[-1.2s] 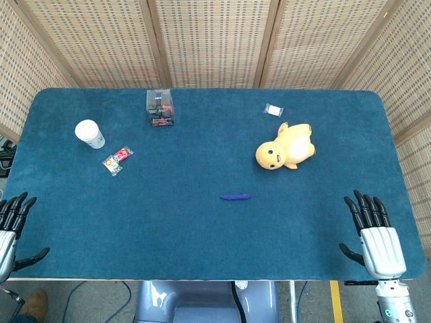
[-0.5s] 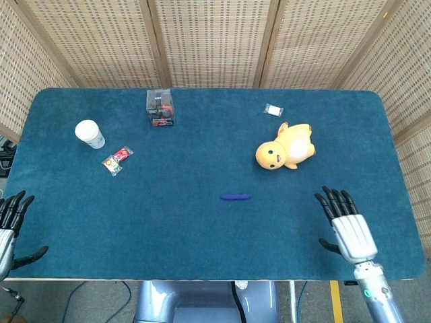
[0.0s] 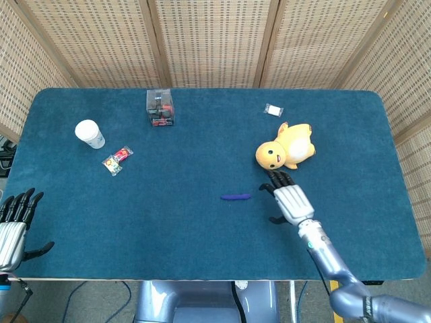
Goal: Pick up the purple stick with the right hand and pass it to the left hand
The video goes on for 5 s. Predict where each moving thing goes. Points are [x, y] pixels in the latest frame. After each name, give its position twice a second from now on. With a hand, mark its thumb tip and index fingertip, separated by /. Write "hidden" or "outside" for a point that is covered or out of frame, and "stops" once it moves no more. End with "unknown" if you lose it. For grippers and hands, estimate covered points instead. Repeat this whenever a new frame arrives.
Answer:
purple stick: [236, 196] [236, 196] [236, 196] [236, 196] [236, 197] [236, 198] [229, 197] [213, 190] [196, 181] [186, 179] [188, 179]
left robot hand: [53, 243]/[42, 193] [53, 241]/[43, 192] [55, 241]/[44, 191] [55, 241]/[44, 191] [55, 241]/[44, 191] [55, 241]/[44, 192] [55, 237]/[45, 188] [64, 220]/[60, 172] [92, 197]/[99, 153] [140, 187]/[150, 161] [171, 189]/[178, 174]
right robot hand: [269, 219]/[260, 189] [246, 208]/[240, 188] [240, 203]/[235, 189] [237, 203]/[234, 193] [237, 202]/[235, 194] [238, 201]/[236, 195] [233, 199]/[230, 194] [218, 192]/[215, 187] [200, 184]/[199, 178] [190, 182]/[188, 176] [192, 182]/[190, 177]

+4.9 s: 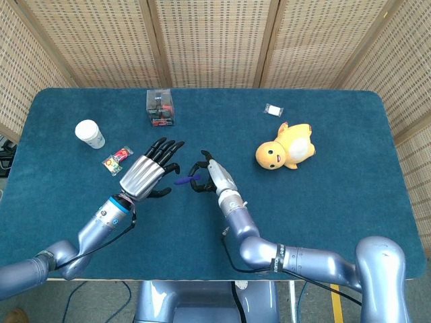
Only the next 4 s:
left robot hand: [170, 189]/[178, 173] [176, 188]/[181, 177] [180, 188]/[186, 178] [183, 189]/[188, 179] [185, 187]/[189, 179] [186, 184]/[189, 179] [186, 184]/[189, 180] [187, 183]/[189, 178] [188, 178]/[190, 172]
right robot hand: [192, 182]/[190, 176] [193, 183]/[191, 178] [194, 184]/[192, 178] [195, 184]/[194, 179] [196, 184]/[195, 179] [197, 185]/[196, 179] [198, 185]/[196, 180] [200, 186]/[198, 181] [202, 189]/[201, 183]

